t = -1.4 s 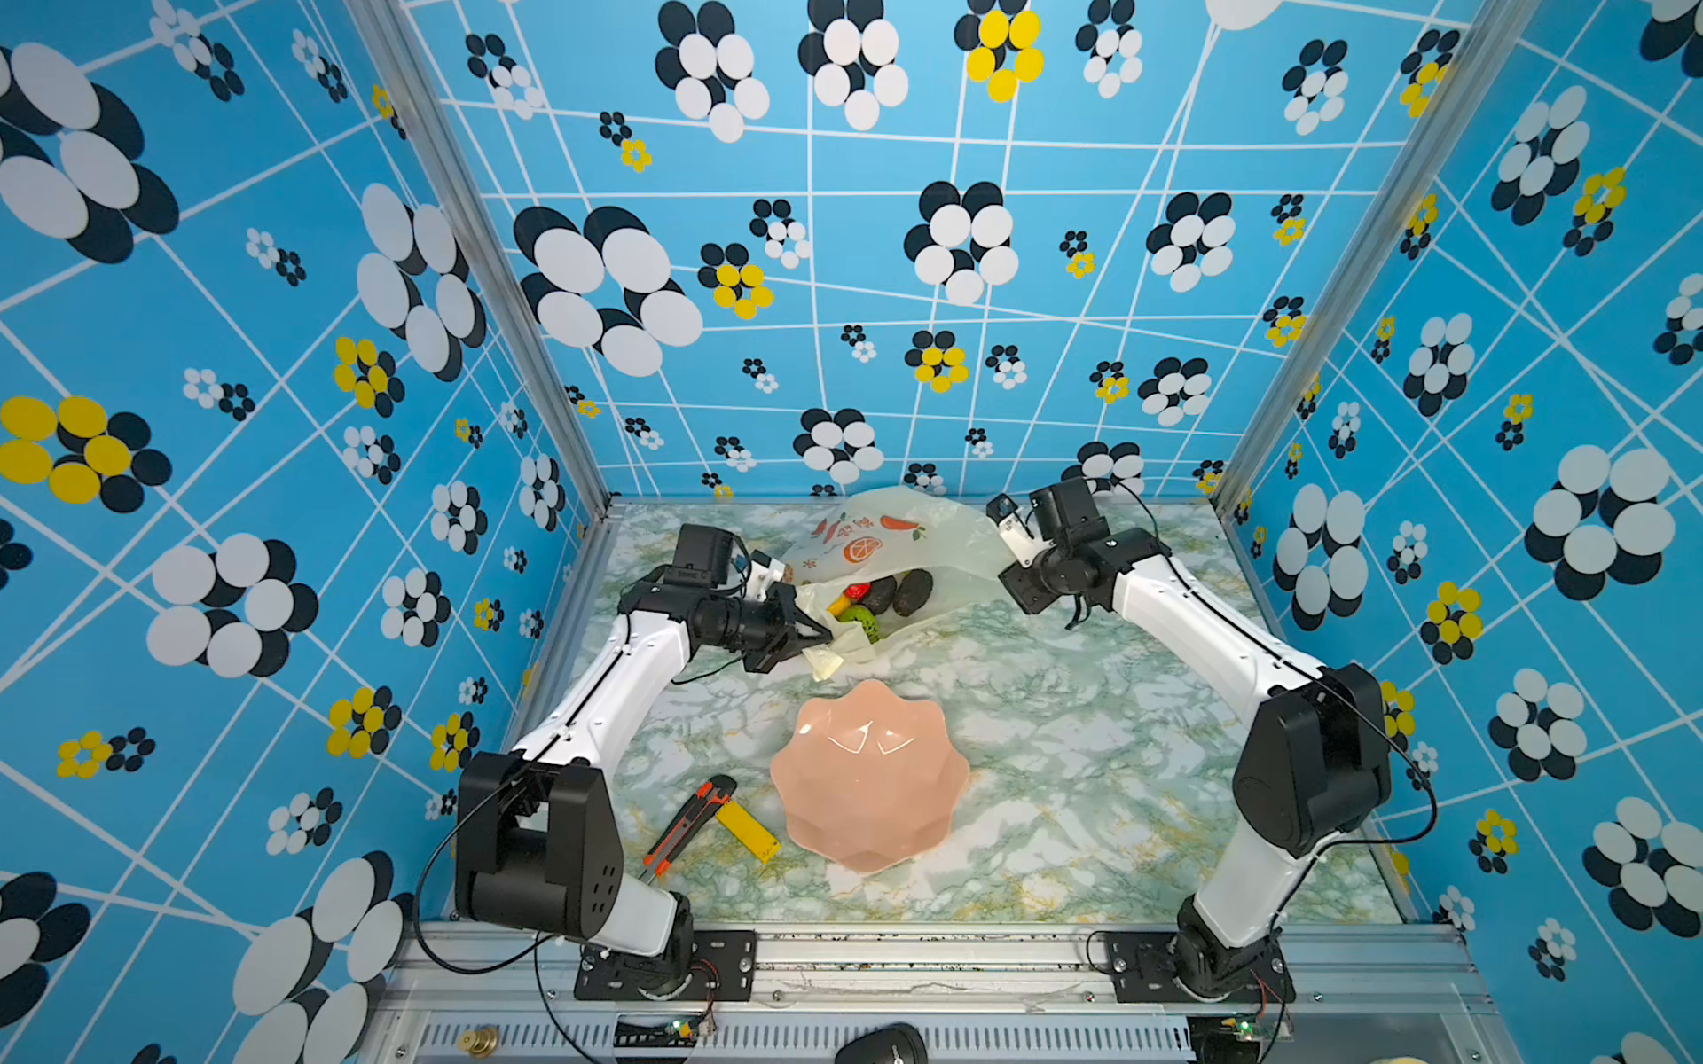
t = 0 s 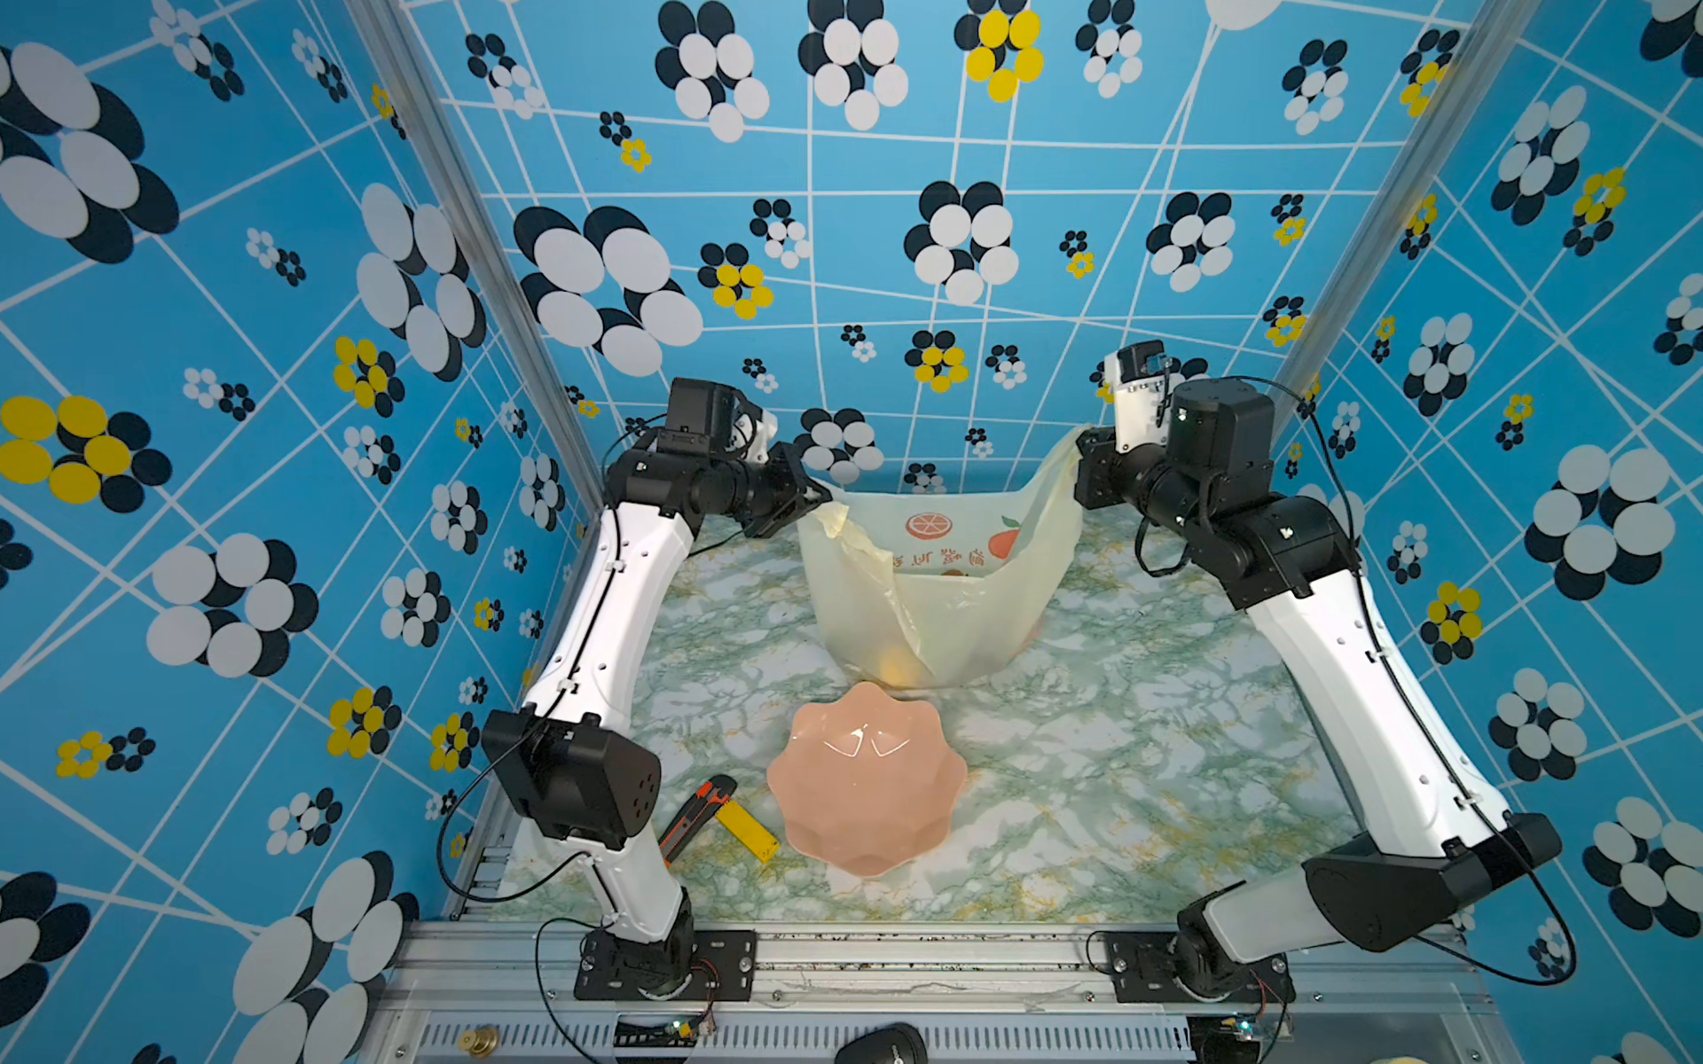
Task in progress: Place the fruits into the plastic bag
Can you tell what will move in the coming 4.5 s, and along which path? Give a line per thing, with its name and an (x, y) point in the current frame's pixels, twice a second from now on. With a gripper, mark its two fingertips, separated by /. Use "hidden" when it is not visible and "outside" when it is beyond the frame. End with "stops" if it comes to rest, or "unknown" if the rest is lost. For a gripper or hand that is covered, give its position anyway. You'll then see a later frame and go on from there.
translucent plastic bag: (939, 572) (984, 604) (993, 606) stops
left gripper: (827, 500)/(830, 492) (813, 523)/(848, 492) (788, 564)/(825, 529) (724, 620)/(732, 575) (721, 713)/(705, 660) (708, 698)/(692, 648) (714, 686)/(702, 638) (742, 691)/(733, 641) stops
right gripper: (1080, 444)/(1080, 434) (1078, 522)/(1063, 469) (1110, 567)/(1096, 503) (1136, 625)/(1134, 556) (1123, 684)/(1136, 636) (1112, 687)/(1123, 640) stops

